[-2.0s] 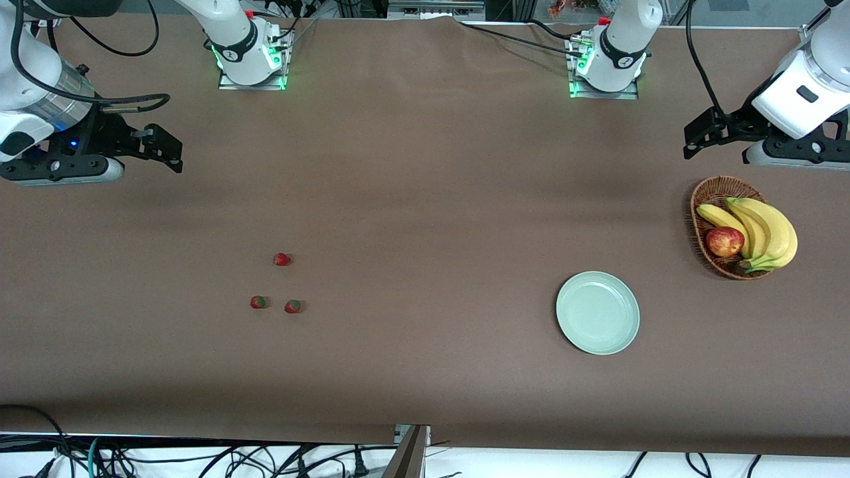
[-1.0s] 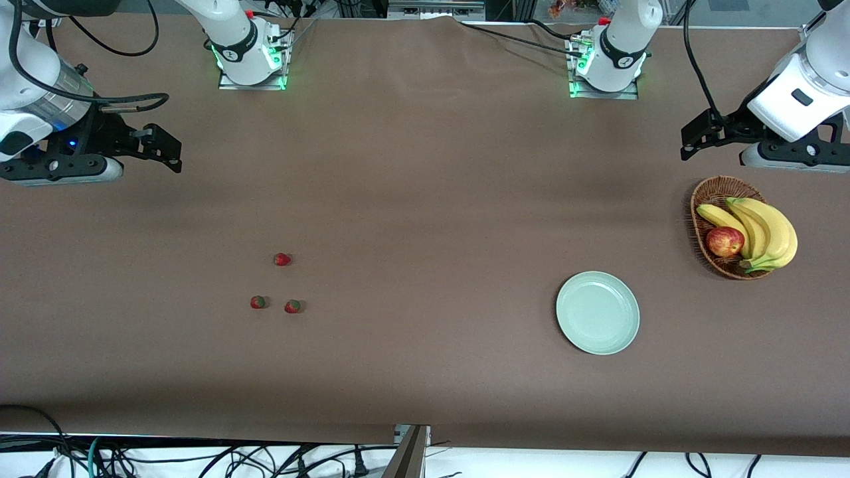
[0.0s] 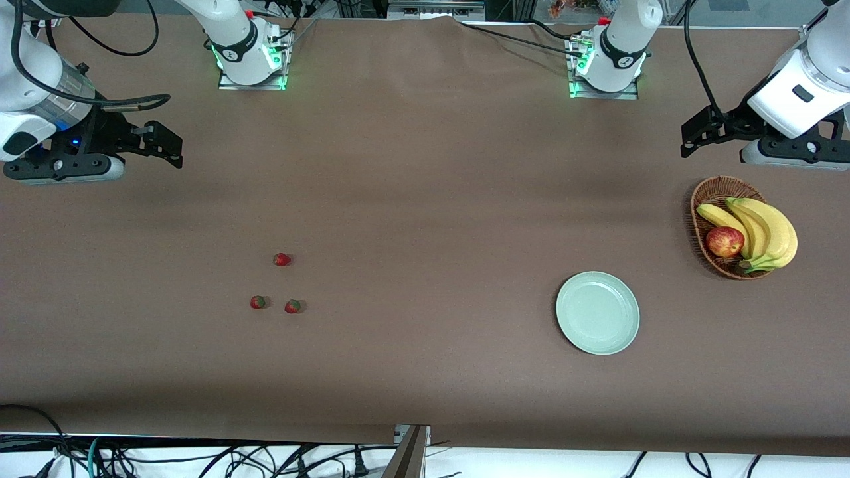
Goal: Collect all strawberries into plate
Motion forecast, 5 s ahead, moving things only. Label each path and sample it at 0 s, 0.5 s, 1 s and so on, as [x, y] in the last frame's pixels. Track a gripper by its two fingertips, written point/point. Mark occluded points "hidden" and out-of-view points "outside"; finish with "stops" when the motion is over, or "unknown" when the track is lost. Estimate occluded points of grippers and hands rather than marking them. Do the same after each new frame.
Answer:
robot's right gripper: [126, 168]/[178, 165] [133, 168]/[185, 164] [140, 170]/[191, 166] [148, 177]/[198, 173] [159, 186]/[207, 183] [212, 219]/[254, 214] [238, 250]/[277, 245] [246, 274]/[284, 269] [257, 274]/[291, 269] [262, 265]/[291, 261] [271, 262]/[285, 260]

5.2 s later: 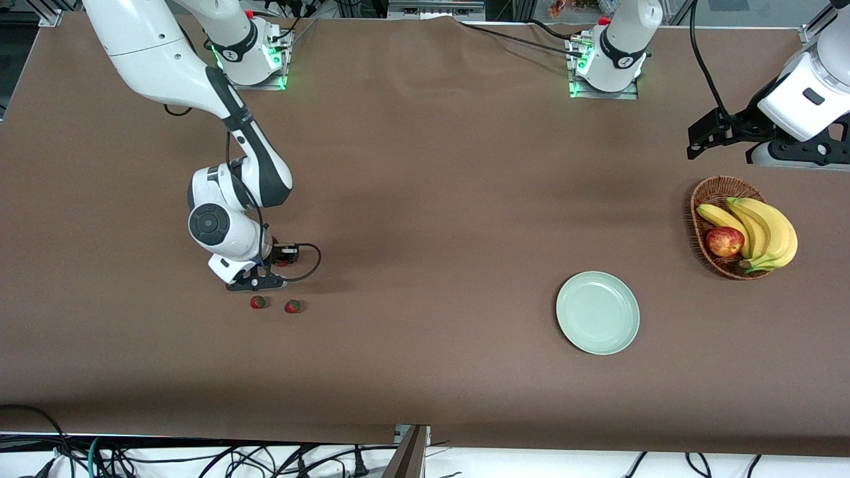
red strawberry: [282, 259] [357, 251] [443, 240] [479, 242] [479, 244] [479, 246] [478, 248] hidden hidden hidden hidden
robot's left gripper: [690, 155]/[744, 158] [690, 155]/[744, 158] [690, 155]/[744, 159] [692, 154]/[746, 157] [680, 146]/[732, 149] [614, 217]/[656, 220] [517, 249]/[553, 241] [467, 257]/[497, 242] [461, 253]/[486, 238] [474, 260]/[492, 248] [472, 259]/[490, 247]
robot's right gripper: [275, 262]/[289, 261] [348, 254]/[362, 256] [444, 235]/[458, 238] [470, 243]/[484, 246] [454, 239]/[484, 247] [370, 261]/[407, 269] [276, 300]/[315, 299] [278, 299]/[313, 298] [269, 308]/[301, 306] [276, 309]/[306, 306] [285, 309]/[302, 307]

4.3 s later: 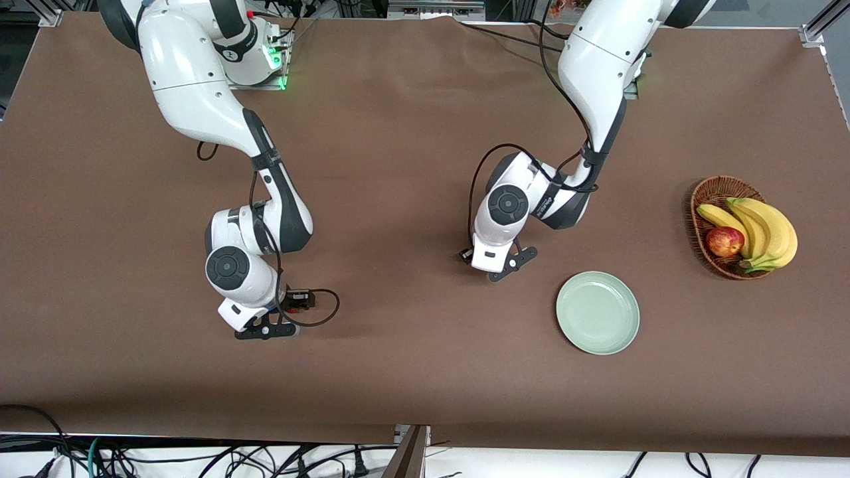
red strawberry: [294, 307] [295, 307] [302, 305] [339, 295] [378, 285] [404, 275] [459, 249] hidden hidden hidden hidden
robot's left gripper: [472, 258]/[490, 246] [473, 260]/[492, 248] [471, 258]/[488, 247] [472, 251]/[482, 245] [500, 256]/[511, 250] [572, 280]/[585, 281] [584, 286]/[599, 291] [572, 288]/[608, 299] [528, 275]/[563, 271] [471, 264]/[503, 249] [475, 264]/[503, 251]
robot's right gripper: [273, 309]/[304, 307] [281, 308]/[305, 306] [288, 309]/[302, 308] [340, 294]/[353, 294] [369, 286]/[383, 287] [403, 274]/[416, 276] [467, 239]/[479, 242] [458, 243]/[488, 253] [359, 264]/[398, 267] [241, 304]/[280, 296] [244, 305]/[279, 298]

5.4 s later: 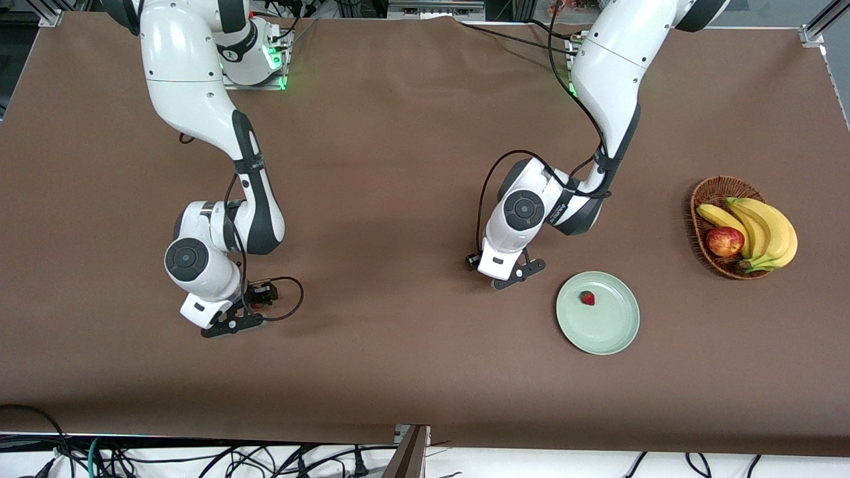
robot's left gripper: [476, 266]/[499, 255] [481, 263]/[492, 258] [500, 272]/[512, 267] [565, 290]/[579, 291] [569, 292]/[591, 296] [562, 290]/[599, 296] [519, 276]/[554, 272] [491, 257]/[525, 252] [503, 260]/[533, 258] [516, 262]/[527, 261] [545, 273]/[558, 273]
robot's right gripper: [235, 310]/[267, 302] [244, 309]/[265, 304] [262, 307]/[276, 304] [344, 281]/[357, 282] [445, 256]/[457, 259] [466, 251]/[487, 258] [442, 256]/[473, 268] [368, 234]/[409, 242] [263, 168]/[311, 171] [151, 134]/[202, 133] [118, 140]/[172, 141]

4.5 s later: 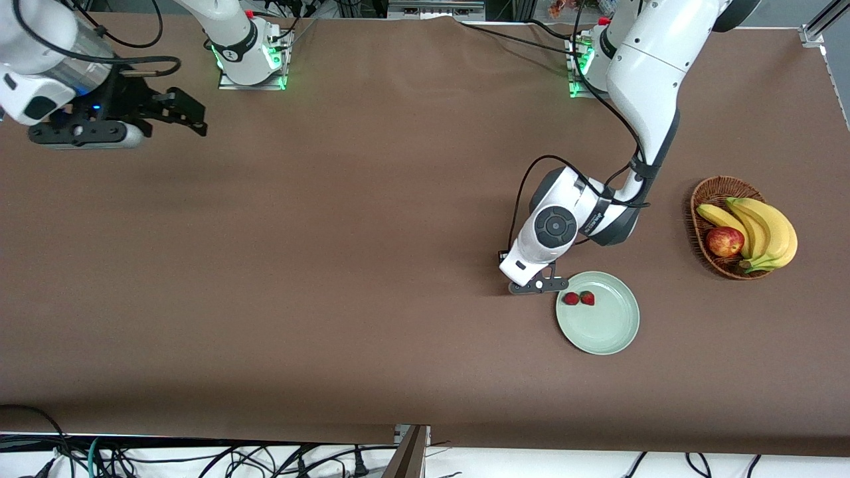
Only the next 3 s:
robot's left gripper: [516, 262]/[527, 261] [544, 273]/[557, 272] [600, 290]/[622, 294] [612, 246]/[657, 256] [658, 161]/[712, 171] [710, 140]/[766, 149] [714, 157]/[770, 164]
robot's right gripper: [152, 134]/[202, 133] [118, 140]/[172, 141] [118, 158]/[172, 159] [112, 161]/[167, 163] [112, 169]/[167, 170] stops

